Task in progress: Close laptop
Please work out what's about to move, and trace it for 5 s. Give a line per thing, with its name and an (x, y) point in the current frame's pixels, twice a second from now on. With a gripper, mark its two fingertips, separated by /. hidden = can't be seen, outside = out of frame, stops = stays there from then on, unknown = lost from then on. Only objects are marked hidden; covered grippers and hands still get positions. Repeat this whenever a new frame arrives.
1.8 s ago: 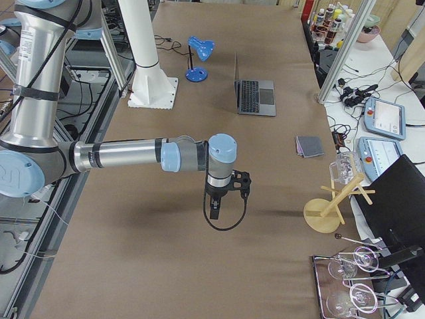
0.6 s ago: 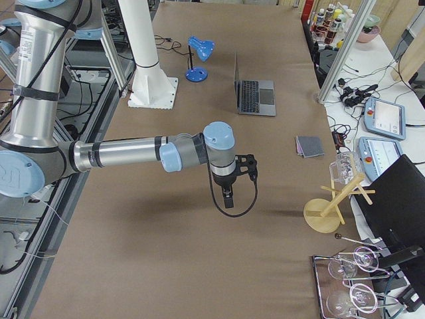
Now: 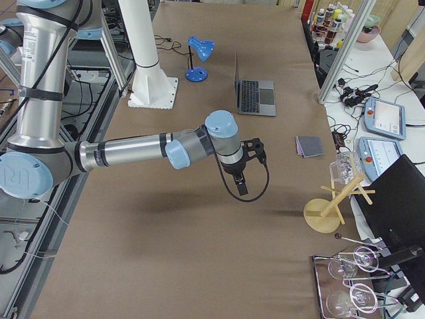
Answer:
robot's left gripper: outside outside/(247, 0) (251, 9)/(245, 13) (243, 30)/(238, 31) (233, 45)/(229, 44) (224, 54)/(224, 54) (221, 58)/(221, 58) (222, 59)/(222, 59) (223, 59)/(223, 59) (225, 60)/(225, 60) (232, 60)/(232, 60)
robot's right gripper: (238, 173)/(244, 193) (238, 166)/(245, 186) (234, 147)/(239, 166) (227, 126)/(229, 142) (219, 116)/(219, 123) (216, 112)/(216, 112) (217, 99)/(217, 99) (222, 87)/(222, 87) (226, 82)/(226, 82) (230, 85)/(230, 85) (233, 85)/(233, 85)

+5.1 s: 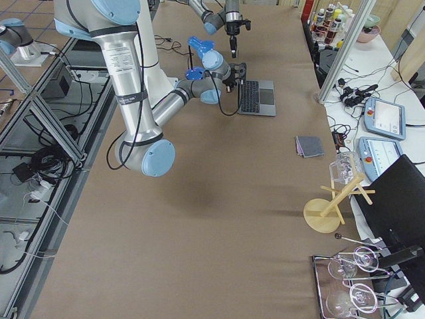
robot's left gripper: (234, 60)/(234, 60) (241, 59)/(241, 59) (248, 60)/(248, 60) (254, 63)/(254, 63) (261, 68)/(261, 68) (266, 73)/(266, 73) (267, 73)/(267, 73) (263, 68)/(263, 68) (259, 57)/(259, 58) (260, 33)/(258, 38) (255, 10)/(252, 15)
robot's right gripper: (235, 85)/(235, 85) (241, 85)/(241, 85) (248, 88)/(248, 88) (254, 91)/(254, 91) (262, 95)/(262, 95) (270, 105)/(270, 105) (272, 106)/(272, 106) (270, 108)/(270, 108) (270, 122)/(270, 122) (269, 141)/(271, 151) (257, 172)/(259, 192)

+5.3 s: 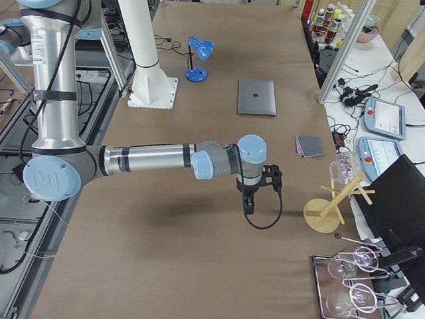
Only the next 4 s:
robot's left gripper: outside/(247, 5) outside outside stops
robot's right gripper: (244, 190)/(247, 212) (216, 210)/(216, 233) (208, 214)/(207, 237) (208, 211)/(207, 235) stops

